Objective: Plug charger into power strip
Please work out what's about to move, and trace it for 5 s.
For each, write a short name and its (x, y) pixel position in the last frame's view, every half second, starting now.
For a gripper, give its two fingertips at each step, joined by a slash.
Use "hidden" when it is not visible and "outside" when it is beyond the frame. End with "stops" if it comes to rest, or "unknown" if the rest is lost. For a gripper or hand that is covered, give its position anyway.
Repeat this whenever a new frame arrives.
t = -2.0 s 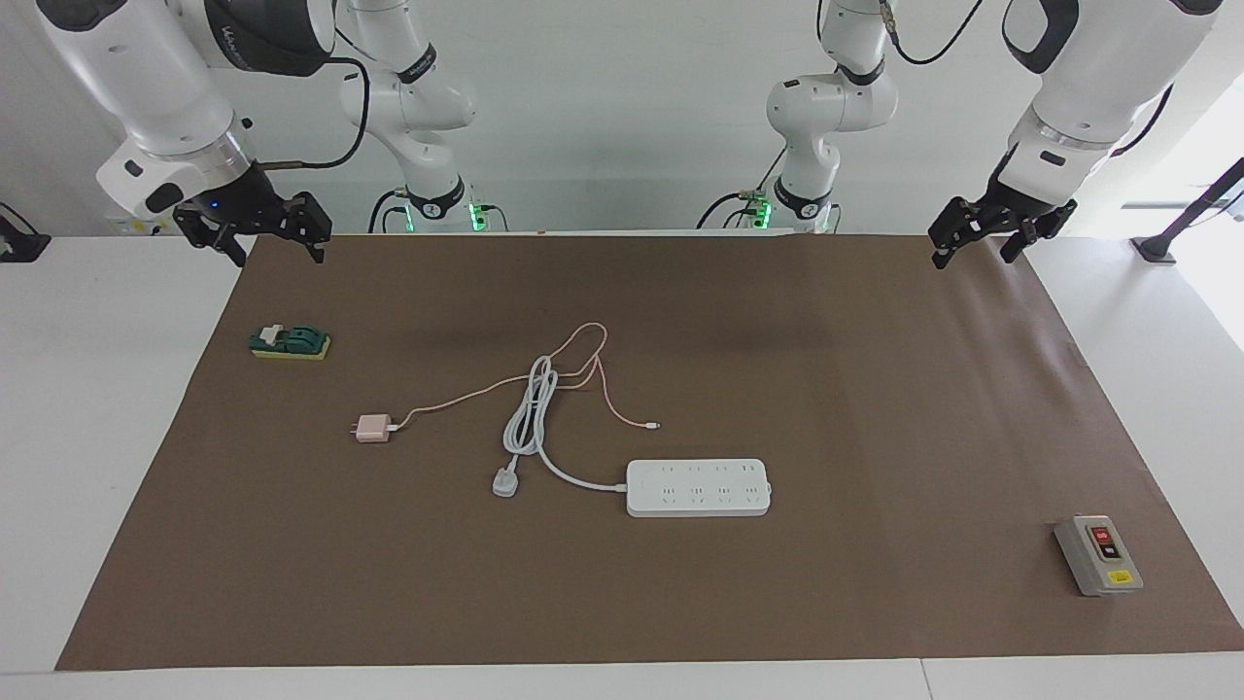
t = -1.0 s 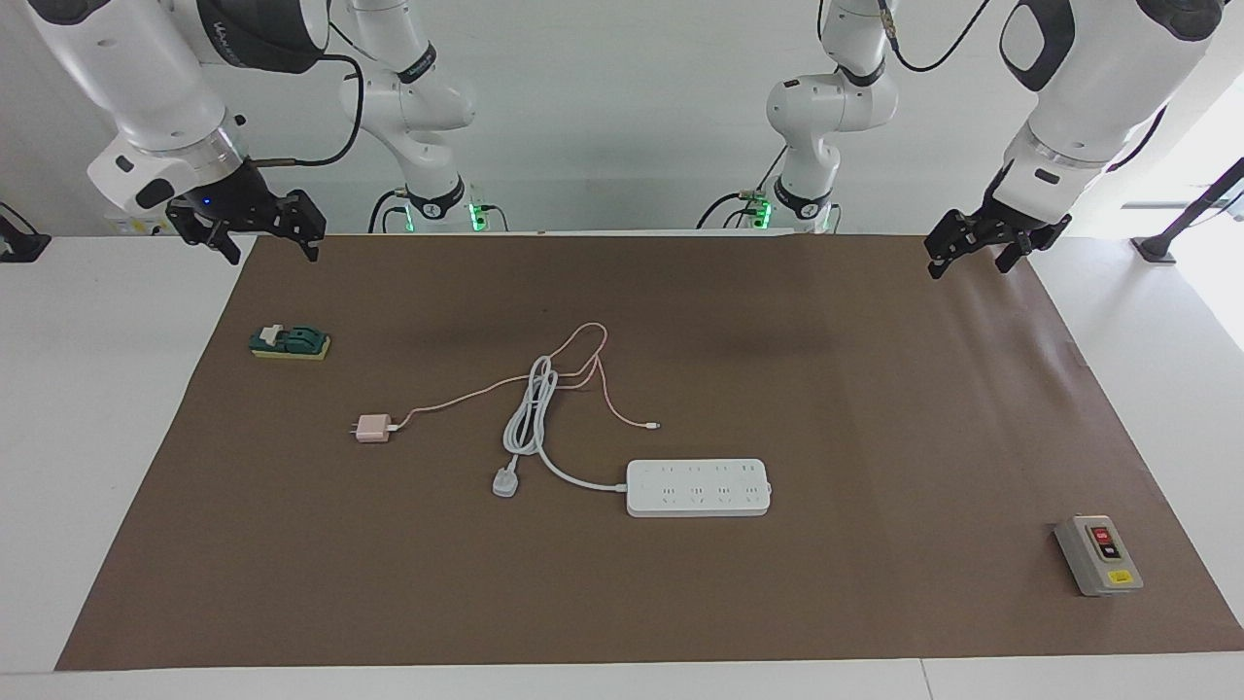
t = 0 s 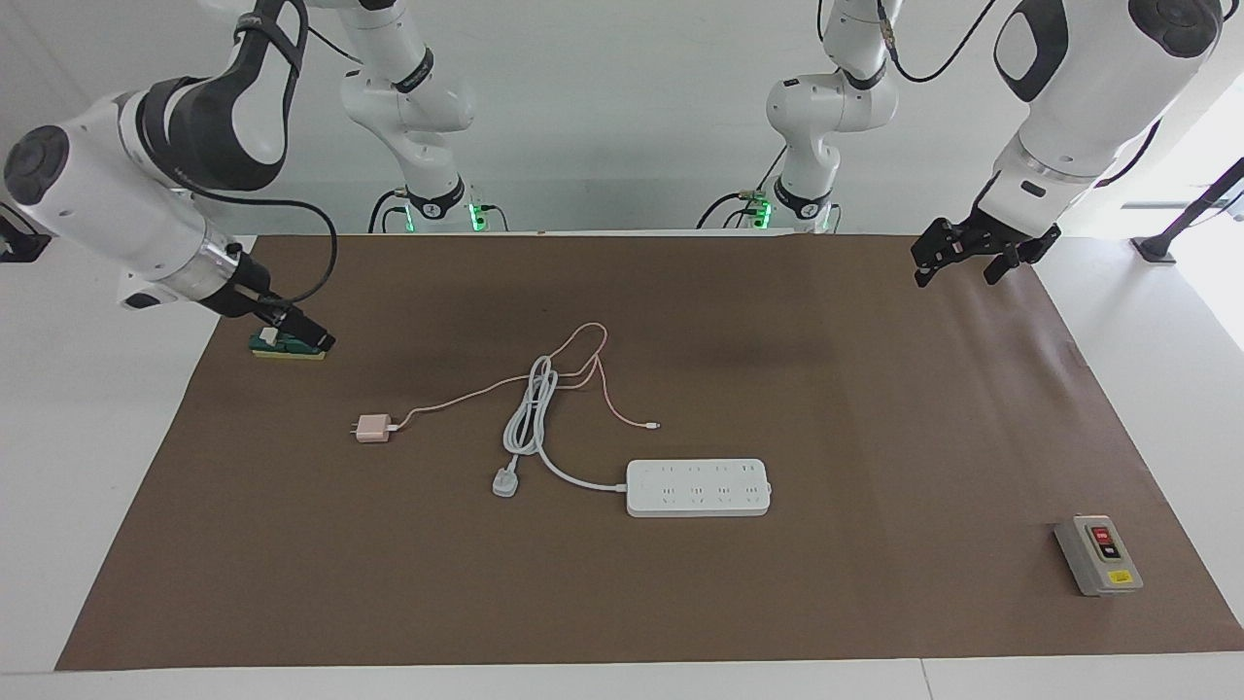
pink charger with cable: (373, 428) (373, 428) (373, 428) (373, 428) (373, 428) (373, 428) (375, 428) (390, 424) (461, 402) (515, 397) (632, 397)
robot's left gripper: (917, 283)/(981, 281) (856, 296)/(912, 309) (826, 293)/(869, 316) (798, 284)/(826, 316) (790, 306)/(804, 337) (782, 338)/(789, 372) (772, 372)/(774, 406) (741, 391)/(736, 424) (711, 402)/(703, 429) stops
robot's right gripper: (295, 328)/(329, 359) (325, 356)/(335, 399) (344, 379)/(349, 424) (349, 394)/(347, 441) (363, 408)/(360, 455) (369, 410)/(366, 455) (373, 422)/(372, 445) (384, 420)/(384, 443) (452, 396)/(455, 421) (543, 389)/(546, 415) (625, 388)/(627, 414)

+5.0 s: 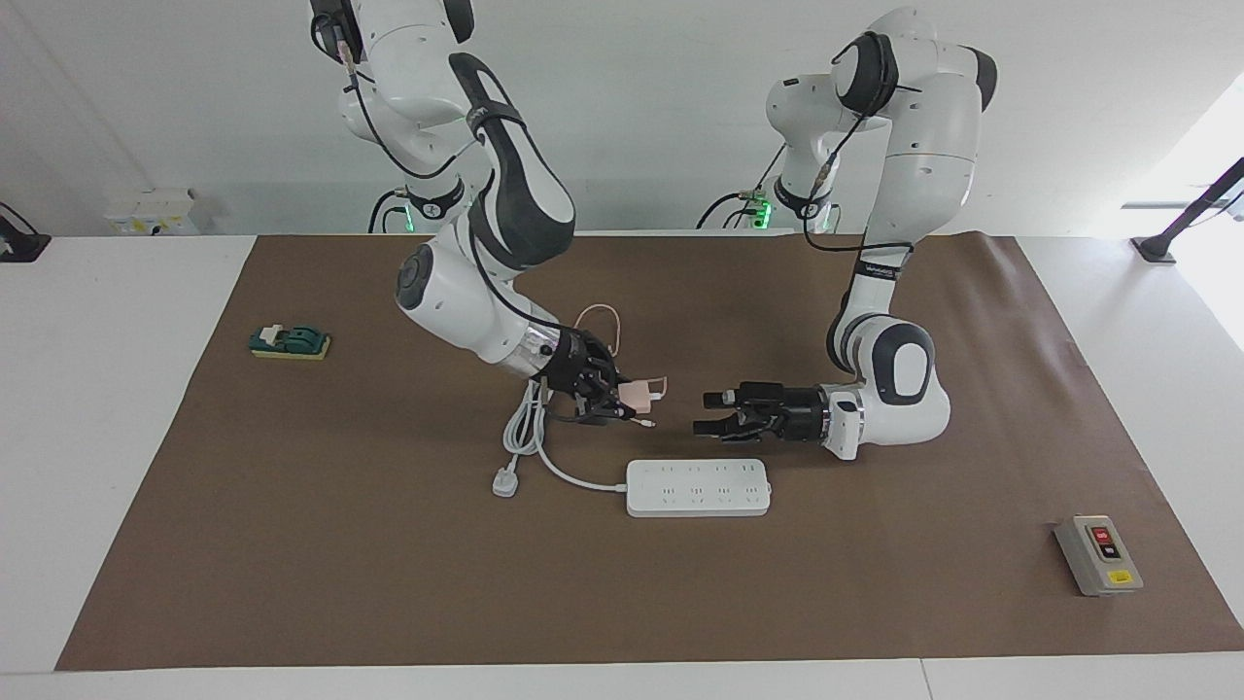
pink charger with cable: (634, 397) (663, 397) (691, 416) (705, 427) (704, 430) (706, 430) (741, 428) (791, 423) (870, 370) (938, 348) (955, 347)
robot's left gripper: (709, 403)/(699, 429) (709, 405)/(700, 432) (707, 407)/(699, 434) (707, 407)/(699, 435) (698, 415)/(694, 430) (698, 418)/(696, 429) (715, 427)/(715, 439) (781, 415)/(786, 424) (856, 362)/(868, 364) (925, 341)/(941, 340) (937, 342)/(954, 339)
robot's right gripper: (625, 388)/(628, 414) (664, 394)/(668, 419) (678, 409)/(681, 435) (691, 414)/(695, 440) (690, 416)/(693, 442) (690, 413)/(694, 444) (659, 412)/(662, 466) (591, 411)/(592, 469) (499, 386)/(513, 438) (397, 362)/(439, 394) (328, 357)/(392, 366)

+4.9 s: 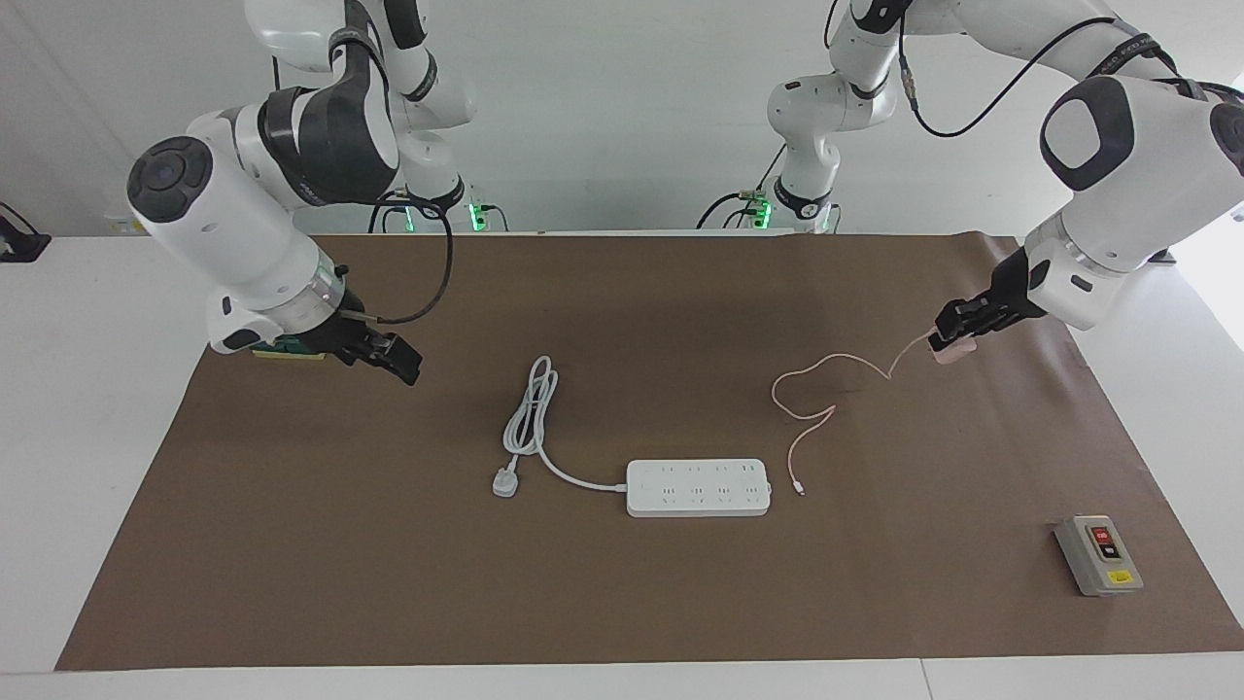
pink charger with cable: (952, 348) (923, 361) (874, 384) (813, 447) (784, 470) (759, 464) stops
robot's left gripper: (935, 343)/(953, 339) (959, 345)/(974, 338) (858, 398)/(863, 381) (802, 466)/(798, 447) (786, 485)/(779, 467) (756, 474)/(750, 457) stops
robot's right gripper: (335, 359)/(397, 370) (294, 325)/(366, 323) (261, 292)/(332, 290) (259, 278)/(330, 277) (261, 271)/(331, 271) stops

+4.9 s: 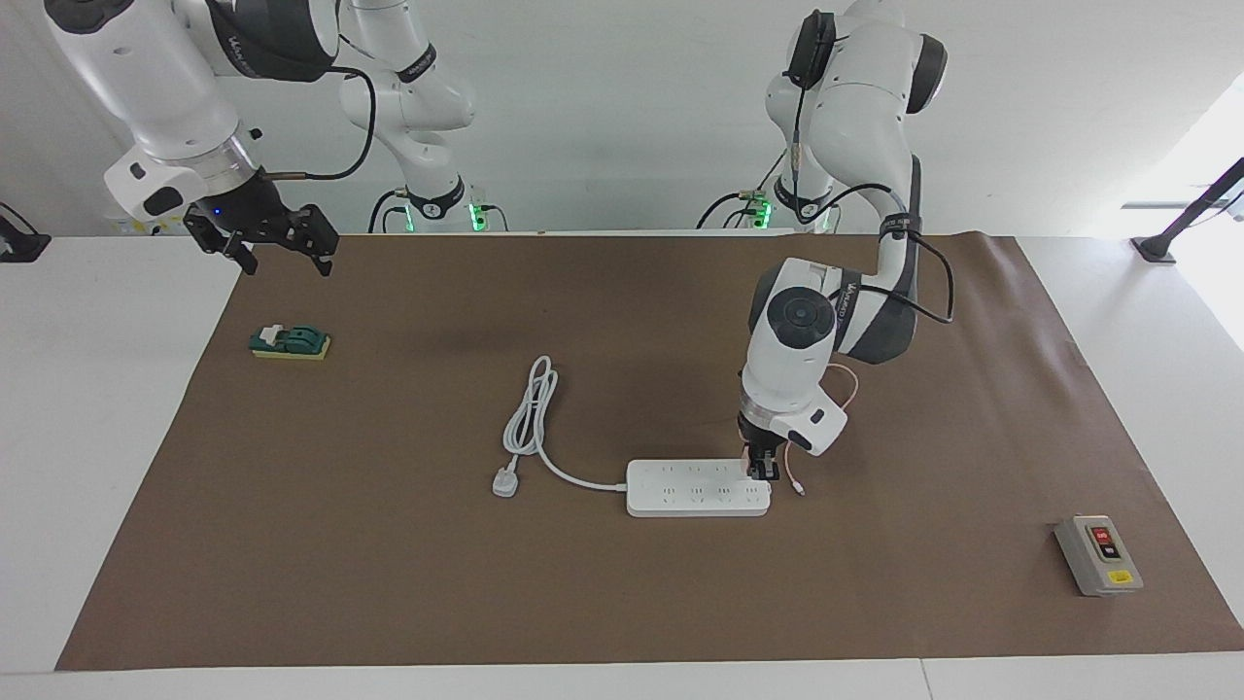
robot's left gripper: (755, 473)/(752, 455) (761, 475)/(758, 457) (760, 474)/(757, 456) (756, 473)/(753, 455) (751, 472)/(748, 454) (751, 472)/(748, 454) (749, 475)/(746, 457) (745, 479)/(742, 453) (810, 472)/(801, 420) (965, 455)/(967, 406) (1085, 400)/(1110, 360)

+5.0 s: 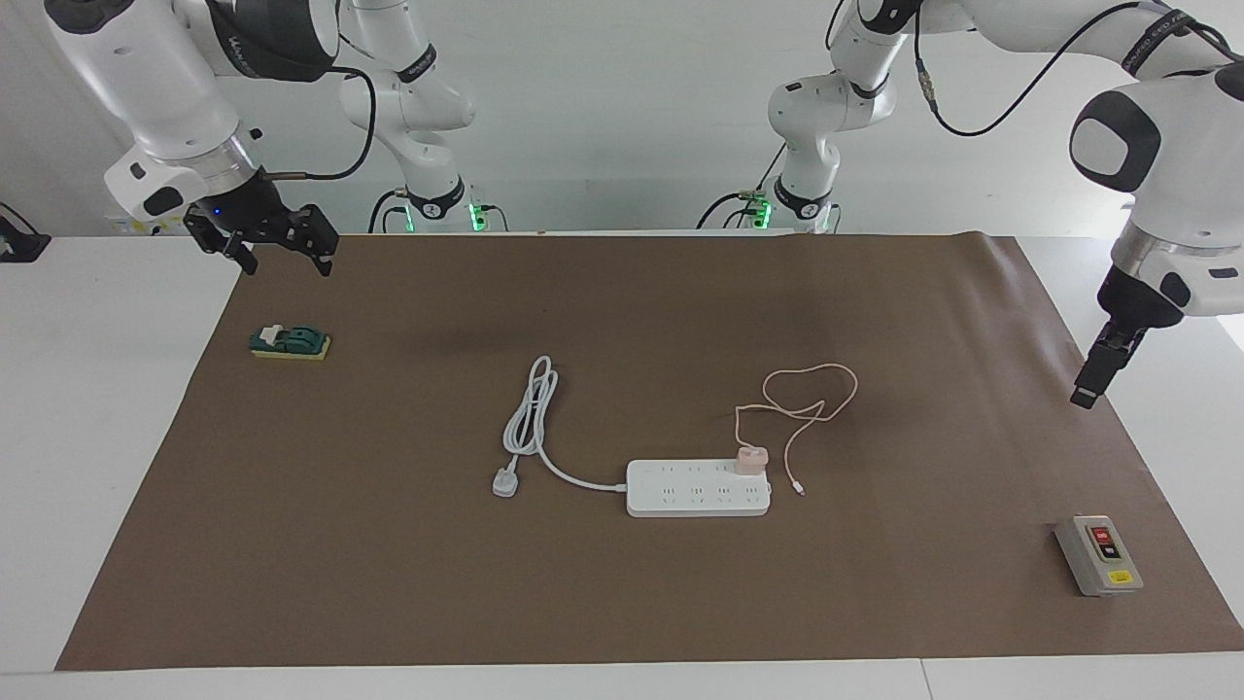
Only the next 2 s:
robot's left gripper: (1086, 399)/(1111, 359) (1074, 319)/(1125, 296) (1012, 278)/(1074, 265) (947, 245)/(1011, 237) (921, 245)/(986, 242)

